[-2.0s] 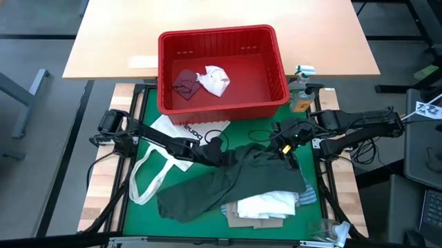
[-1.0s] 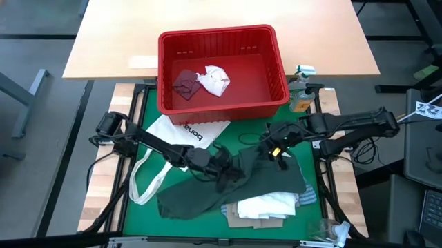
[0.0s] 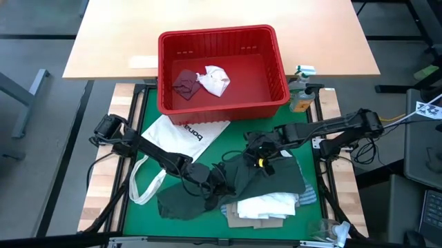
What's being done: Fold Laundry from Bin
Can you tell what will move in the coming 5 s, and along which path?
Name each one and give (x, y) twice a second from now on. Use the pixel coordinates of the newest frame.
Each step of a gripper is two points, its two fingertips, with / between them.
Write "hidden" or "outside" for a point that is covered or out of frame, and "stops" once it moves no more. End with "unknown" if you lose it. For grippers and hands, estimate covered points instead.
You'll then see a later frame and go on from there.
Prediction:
robot's left gripper: (235, 194)/(235, 194) (235, 195)/(235, 195) (235, 195)/(235, 195) (239, 187)/(239, 192) (230, 182)/(230, 188) (208, 201)/(208, 207) (205, 200)/(207, 208) (202, 207)/(203, 216) (200, 206)/(201, 212) (186, 218)/(186, 218) (186, 221)/(186, 221)
robot's right gripper: (247, 166)/(244, 159) (249, 166)/(247, 159) (247, 163)/(247, 163) (263, 159)/(263, 159) (284, 180)/(283, 180) (287, 183)/(287, 183) (287, 184)/(287, 183) (287, 184)/(287, 183) (287, 184)/(287, 183) (292, 184)/(292, 183) (297, 191)/(296, 191)

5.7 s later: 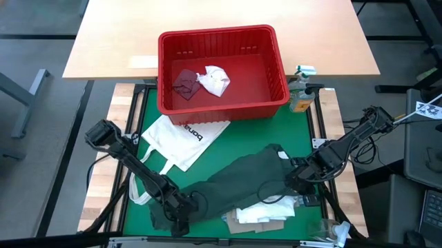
dark green shirt: (230, 187) (231, 187) (231, 187) (232, 187) (233, 187) (233, 187) (233, 187) (233, 187) (233, 189) (235, 189) (253, 180)
robot's left gripper: (187, 224)/(187, 229) (189, 222)/(189, 227) (181, 200)/(183, 205) (174, 201)/(176, 207) (172, 203)/(174, 208) (168, 194)/(172, 200) (168, 190)/(173, 197) (168, 193)/(173, 199) (173, 203)/(173, 204) (184, 212)/(184, 212) (223, 183)/(223, 183)
robot's right gripper: (299, 195)/(297, 189) (272, 172)/(271, 166) (270, 167)/(270, 161) (279, 167)/(279, 162) (279, 167)/(279, 162) (279, 167)/(279, 162) (279, 167)/(279, 162) (279, 167)/(279, 162) (275, 164)/(274, 159) (269, 163)/(269, 158) (279, 164)/(278, 158)

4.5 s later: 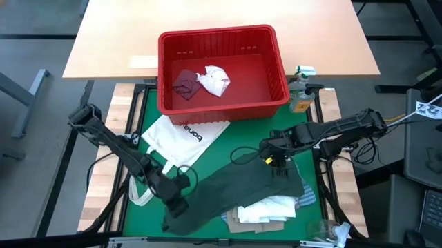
dark green shirt: (235, 189) (253, 180) (257, 179) (262, 178) (265, 176) stops
robot's left gripper: (184, 212)/(184, 212) (223, 183)/(223, 183) (251, 169)/(251, 169) (285, 167)/(285, 167) (288, 164)/(288, 164) (288, 157)/(289, 159) (290, 153)/(291, 159) (289, 138)/(289, 145) (253, 163)/(254, 167) (225, 188)/(228, 192) (225, 191)/(228, 197)
robot's right gripper: (269, 163)/(269, 158) (279, 164)/(278, 158) (285, 161)/(285, 154) (293, 160)/(292, 154) (297, 159)/(297, 153) (300, 162)/(298, 156) (301, 165)/(299, 159) (303, 161)/(302, 155) (305, 153)/(305, 148) (302, 165)/(303, 160) (308, 173)/(310, 163)

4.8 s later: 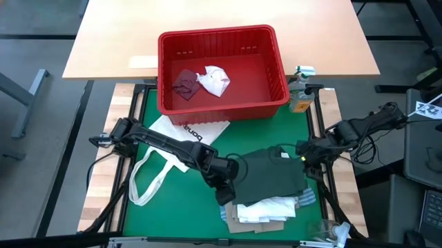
robot's left gripper: (226, 190)/(228, 196) (225, 191)/(228, 196) (225, 188)/(228, 193) (225, 188)/(229, 193) (225, 187)/(229, 192) (221, 181)/(225, 185) (224, 179)/(228, 183) (226, 177)/(231, 181) (229, 177)/(233, 181) (230, 175)/(235, 178) (232, 179)/(237, 182)
robot's right gripper: (303, 172)/(304, 164) (309, 171)/(312, 161) (302, 174)/(306, 168) (296, 177)/(301, 172) (292, 185)/(297, 180) (288, 187)/(293, 182) stops

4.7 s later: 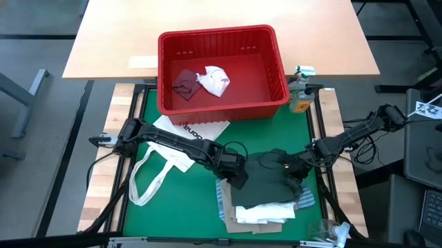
dark green shirt: (264, 179) (266, 181) (268, 183) (270, 185) (274, 193) (272, 196) (270, 196) (268, 196) stops
robot's left gripper: (231, 178)/(236, 181) (235, 180)/(239, 183) (239, 188)/(239, 188) (243, 196)/(243, 196) (251, 207)/(251, 207) (239, 214)/(239, 214) (233, 207)/(234, 208) (221, 201)/(225, 204) (227, 200)/(230, 204) (239, 198)/(242, 203) (231, 181)/(232, 187)
robot's right gripper: (290, 185)/(291, 184) (290, 185)/(291, 184) (288, 186)/(288, 185) (292, 184)/(293, 183) (299, 189)/(299, 189) (301, 196)/(301, 195) (301, 192)/(301, 191) (300, 193)/(301, 189) (305, 191)/(307, 186) (287, 192)/(287, 186) (281, 190)/(282, 185)

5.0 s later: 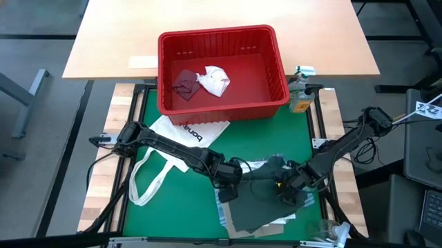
dark green shirt: (266, 194) (262, 193) (261, 192) (261, 192) (262, 192) (262, 192) (262, 192) (262, 192) (262, 192) (262, 192) (259, 187)
robot's left gripper: (231, 181)/(232, 187) (221, 164)/(222, 170) (233, 166)/(235, 172) (241, 181)/(242, 187) (241, 180)/(242, 186) (242, 180)/(243, 186) (242, 180)/(243, 186) (243, 182)/(244, 188) (252, 190)/(252, 196) (243, 190)/(244, 197) (230, 183)/(230, 189)
robot's right gripper: (281, 190)/(282, 185) (274, 182)/(275, 176) (269, 163)/(270, 157) (262, 160)/(262, 154) (275, 164)/(275, 158) (278, 160)/(278, 154) (265, 146)/(267, 139) (274, 151)/(275, 144) (279, 154)/(280, 148) (274, 172)/(274, 166) (269, 173)/(271, 168)

